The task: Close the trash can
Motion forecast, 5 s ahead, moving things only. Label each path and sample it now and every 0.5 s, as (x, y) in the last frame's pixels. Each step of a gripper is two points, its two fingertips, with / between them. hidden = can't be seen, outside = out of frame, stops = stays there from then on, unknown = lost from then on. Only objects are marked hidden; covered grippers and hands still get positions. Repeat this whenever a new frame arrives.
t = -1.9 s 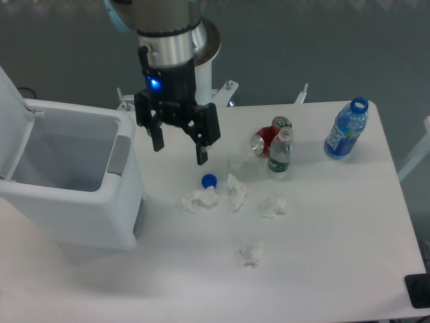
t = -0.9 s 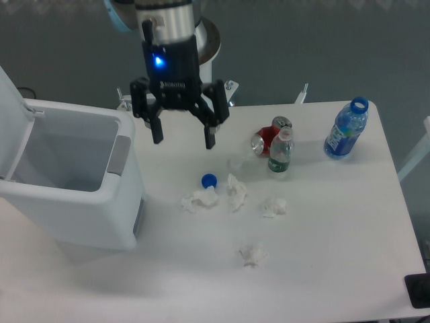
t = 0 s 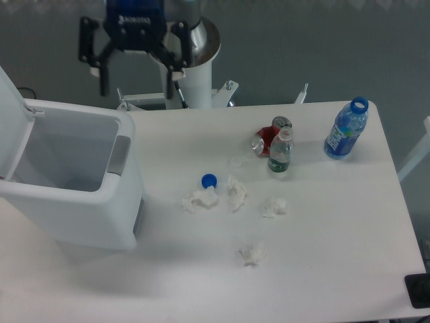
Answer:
gripper: (165, 96)/(103, 92) (107, 76)/(44, 66) (44, 50)/outside (0, 62)/outside outside outside outside outside outside outside outside

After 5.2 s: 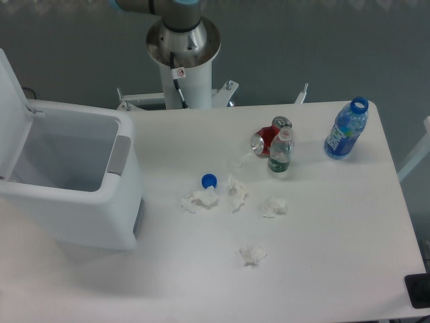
white trash can lid: (8, 116) (13, 118) (23, 124) (34, 131) (42, 138) (46, 140) (49, 142) (52, 144) (54, 146) stops
gripper: outside outside (14, 115)/outside (38, 124)/outside (58, 132)/(9, 112) (72, 135)/(22, 117) (83, 148)/(35, 130) (90, 150)/(43, 133) (97, 152)/(50, 136) (100, 156)/(53, 139) (103, 159)/(58, 144)

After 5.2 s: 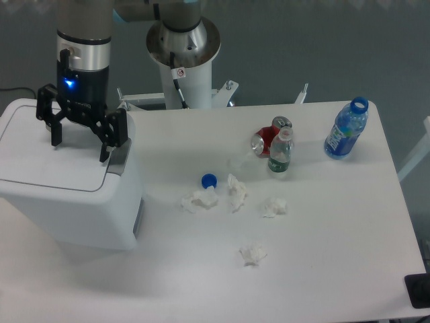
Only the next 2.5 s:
gripper: (104, 161)/(58, 145) (104, 161)/(58, 145) (106, 161)/(61, 146) (109, 160)/(64, 145) (108, 157)/(62, 142) (127, 147)/(79, 133)

